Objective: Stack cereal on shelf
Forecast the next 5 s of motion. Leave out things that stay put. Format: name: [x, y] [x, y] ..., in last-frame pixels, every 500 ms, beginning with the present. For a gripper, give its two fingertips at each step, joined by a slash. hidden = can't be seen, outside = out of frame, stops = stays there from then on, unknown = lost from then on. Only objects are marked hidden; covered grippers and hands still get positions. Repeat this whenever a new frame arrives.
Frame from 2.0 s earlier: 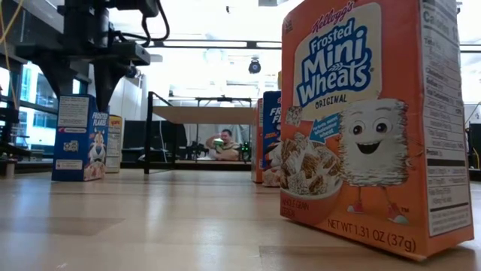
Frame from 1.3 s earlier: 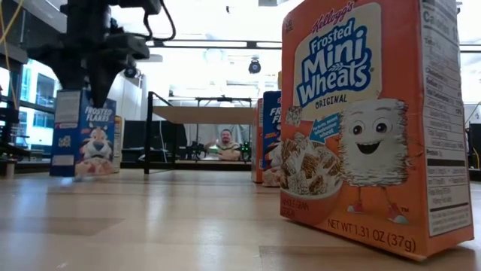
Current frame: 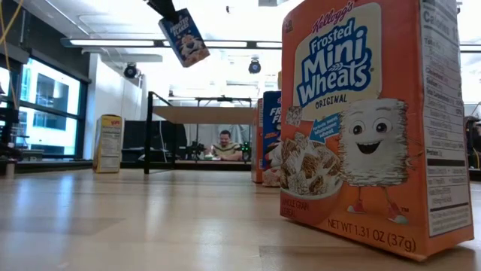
blue Frosted Flakes cereal box: [184, 38] [192, 56] [187, 78] [181, 85] [188, 83] [187, 87] stops
robot's left gripper: [174, 25]/[177, 24] [185, 44]/[187, 48] [189, 65]/[187, 67] [178, 70]/[176, 70] [183, 68]/[181, 68] [184, 74]/[181, 75] stops
robot's right gripper: [315, 58]/[326, 57] [315, 58]/[326, 57] [315, 59]/[326, 58] [315, 59]/[326, 60] [313, 58]/[324, 59] [313, 58]/[324, 59] [312, 58]/[324, 59] [312, 58]/[324, 59] [313, 61]/[324, 63] [323, 66]/[331, 72] [320, 63]/[327, 70]

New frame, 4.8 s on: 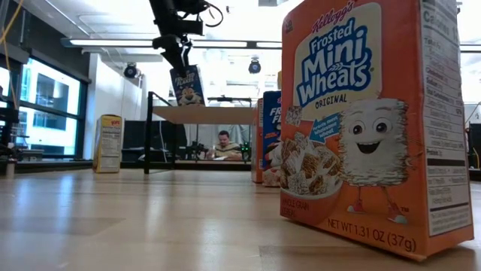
robot's left gripper: [187, 76]/[183, 77] [187, 76]/[183, 77] [186, 76]/[184, 77] [186, 76]/[184, 77] [186, 76]/[184, 77] [189, 75]/[187, 76] stops
robot's right gripper: [318, 65]/[326, 69] [325, 66]/[328, 72] [317, 57]/[322, 53] [345, 20]/[347, 28] [356, 69]/[355, 74] [367, 93]/[366, 98] stops

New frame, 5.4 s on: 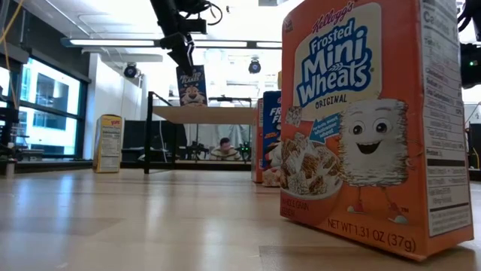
robot's left gripper: [192, 75]/[190, 76] [191, 76]/[189, 76] [191, 76]/[189, 76] [191, 76]/[188, 77] [191, 76]/[188, 77] [188, 67]/[186, 69] [181, 47]/[181, 49] [175, 11]/[176, 3] outside [188, 3]/outside [194, 13]/outside

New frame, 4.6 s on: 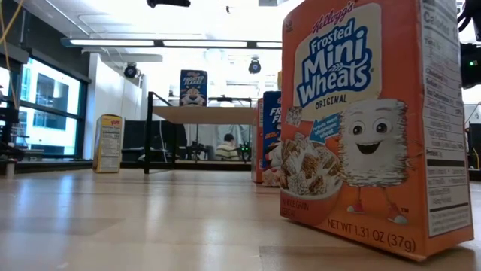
robot's left gripper: [189, 6]/outside [194, 11]/outside [194, 7]/outside [194, 7]/outside [194, 7]/outside outside [165, 12]/[167, 4] [164, 29]/[166, 23] [169, 38]/[173, 33] stops
robot's right gripper: [367, 92]/[367, 96] [375, 84]/[366, 94] [378, 82]/[366, 94] [373, 53]/[366, 91] [378, 19]/[364, 60] outside/[355, 5] outside outside/[318, 19] [273, 39]/[302, 60] [265, 70]/[297, 88] [257, 91]/[291, 105]

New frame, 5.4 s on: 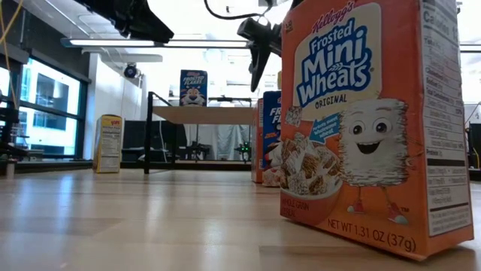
orange Mini-Wheats cereal box: [273, 141] [273, 141] [274, 141] [262, 125] [249, 102] [229, 48] [242, 43] [249, 41] [249, 57] [247, 70] [246, 78]
robot's right gripper: [253, 98]/[287, 112] [252, 119]/[288, 130] [255, 120]/[283, 129] [258, 118]/[276, 124] [243, 88]/[254, 94] [229, 33]/[234, 38] [245, 26]/[247, 26] [252, 32]/[254, 31] [252, 51]/[251, 51] [250, 59]/[249, 60] [248, 71]/[247, 72]

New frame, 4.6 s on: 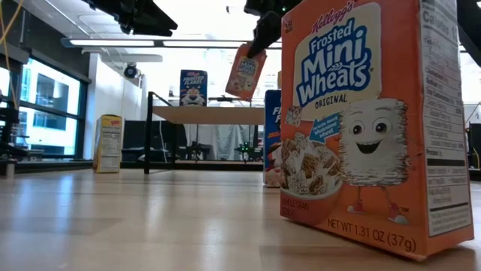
orange Mini-Wheats cereal box: [246, 72] [247, 80] [246, 86] [247, 87] [248, 89] stops
robot's right gripper: [249, 64]/[247, 64] [248, 71]/[247, 72] [248, 78]/[247, 79] [248, 79]/[246, 79] [247, 79]/[245, 79] [241, 76]/[240, 75] [241, 69]/[241, 68] [252, 56]/[252, 58] [271, 41]/[268, 50] [290, 52]/[286, 60] [298, 85]/[290, 92]

